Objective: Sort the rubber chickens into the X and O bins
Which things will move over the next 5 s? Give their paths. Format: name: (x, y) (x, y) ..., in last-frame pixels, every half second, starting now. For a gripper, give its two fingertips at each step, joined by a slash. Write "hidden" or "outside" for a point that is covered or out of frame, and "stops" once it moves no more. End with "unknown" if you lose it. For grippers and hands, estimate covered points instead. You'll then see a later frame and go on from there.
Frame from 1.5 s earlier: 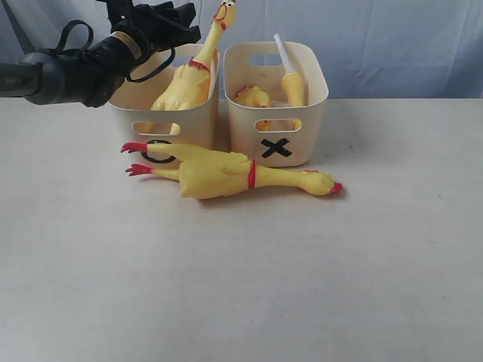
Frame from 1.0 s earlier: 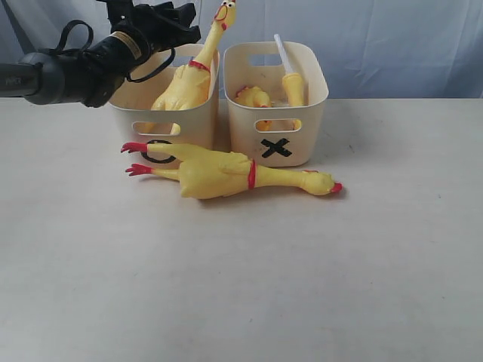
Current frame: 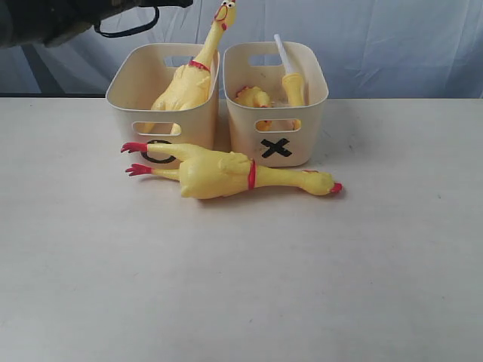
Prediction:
yellow rubber chicken: (225, 173) (225, 173) (225, 173) (225, 173) (225, 173) (224, 173) (222, 171) (222, 171) (223, 175) (226, 182) (229, 189)
robot's left gripper: outside (200, 8)/(200, 8) (255, 110)/(255, 110) (274, 161)/(281, 189) (250, 124)/(262, 151) (218, 132)/(229, 162) (207, 135)/(217, 164) (227, 149)/(238, 178) (222, 161)/(234, 188) (219, 167)/(233, 188) (233, 206)/(242, 219)

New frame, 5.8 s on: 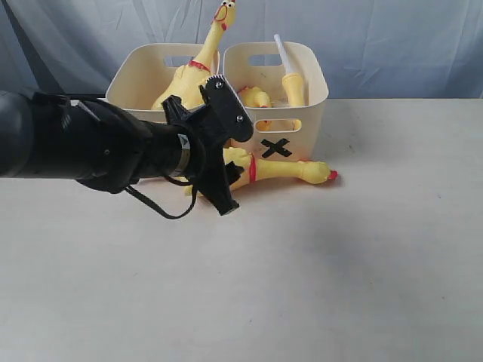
yellow rubber chicken: (224, 170) (224, 171) (224, 171) (224, 172) (224, 173) (223, 176) (220, 198) (211, 214) (209, 215) stops
robot's left gripper: (220, 138)/(239, 171) (225, 129)/(246, 162) (224, 126)/(228, 135) (225, 137)/(225, 137) (227, 141)/(227, 141) (219, 156)/(219, 156) (210, 186)/(210, 186) (207, 212)/(207, 213) (215, 229)/(215, 229) (269, 188)/(278, 222) (269, 199)/(276, 232)

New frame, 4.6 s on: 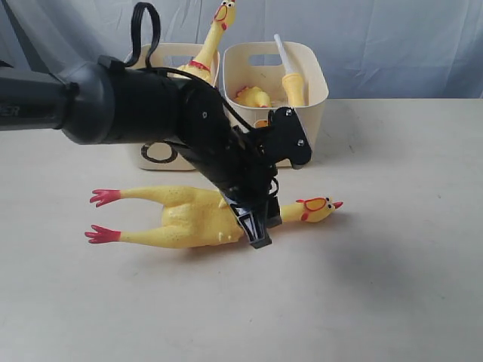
yellow rubber chicken: (208, 216) (208, 216) (208, 214) (205, 208) (200, 163) (193, 93) (131, 26) (59, 0) (58, 0) (96, 0) (133, 16)
robot's left gripper: (270, 190)/(279, 224) (270, 197)/(277, 231) (267, 211)/(270, 234) (266, 215)/(268, 231) (277, 144)/(282, 160) (285, 40)/(294, 56) outside outside outside outside outside

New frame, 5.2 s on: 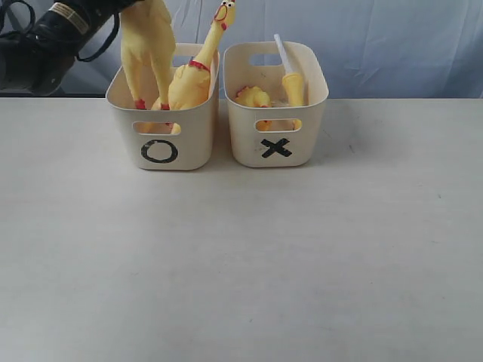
yellow rubber chicken: (147, 26) (148, 54) (148, 68) stops
robot's left gripper: outside outside (144, 16)/(163, 15) (139, 19)/(166, 17) outside outside outside (43, 0)/(43, 0) outside outside outside

